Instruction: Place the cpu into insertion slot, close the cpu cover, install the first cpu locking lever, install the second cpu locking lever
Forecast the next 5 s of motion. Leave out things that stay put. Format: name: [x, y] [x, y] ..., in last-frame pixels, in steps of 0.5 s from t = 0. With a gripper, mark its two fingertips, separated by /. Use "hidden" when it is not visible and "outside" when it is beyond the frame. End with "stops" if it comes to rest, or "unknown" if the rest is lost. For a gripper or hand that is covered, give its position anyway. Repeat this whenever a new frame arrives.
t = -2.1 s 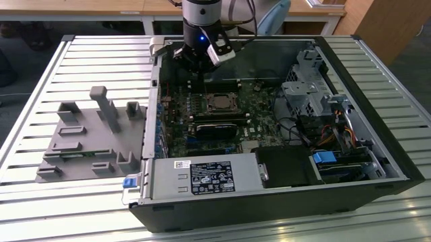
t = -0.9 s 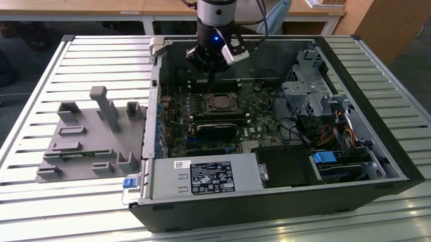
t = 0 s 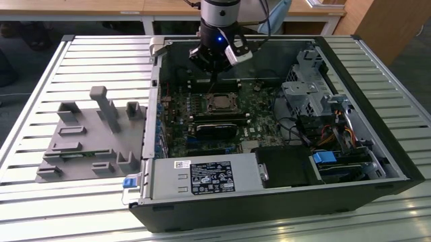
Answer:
gripper: [214, 82]/[214, 82] [214, 82]/[214, 82] [215, 84]/[215, 84] [216, 84]/[216, 84] [218, 85]/[217, 85] [218, 83]/[218, 83] [219, 83]/[219, 83] [220, 83]/[220, 83] [222, 84]/[222, 84] [223, 85]/[223, 85] [224, 86]/[224, 86]

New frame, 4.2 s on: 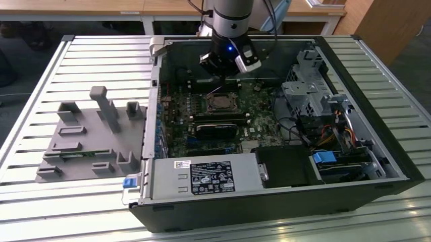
gripper: [222, 84]/[222, 84] [224, 86]/[223, 86] [225, 86]/[224, 86] [226, 87]/[226, 87] [226, 88]/[226, 88] [226, 89]/[226, 89] [226, 89]/[226, 89] [226, 89]/[226, 89] stops

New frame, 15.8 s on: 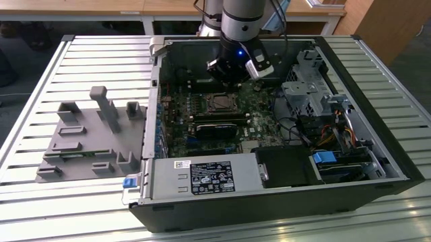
metal cpu locking lever: [234, 103] [234, 103] [234, 103] [234, 104] [233, 104] [232, 105] [231, 105] [230, 106] [228, 107] stops
gripper: [230, 93]/[229, 93] [230, 97]/[230, 97] [231, 99]/[231, 99] [231, 99]/[231, 99] [231, 101]/[231, 101] [231, 103]/[231, 103] [229, 104]/[229, 104] [227, 105]/[227, 105] [224, 106]/[224, 106] [221, 107]/[221, 107] [220, 109]/[220, 109]

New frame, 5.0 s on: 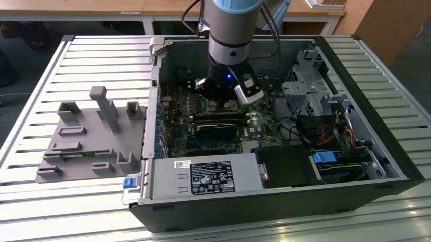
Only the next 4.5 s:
gripper: [220, 109]/[220, 109] [219, 109]/[219, 109] [217, 109]/[217, 109] [216, 110]/[215, 110] [215, 110]/[214, 110] [214, 112]/[214, 112] stops

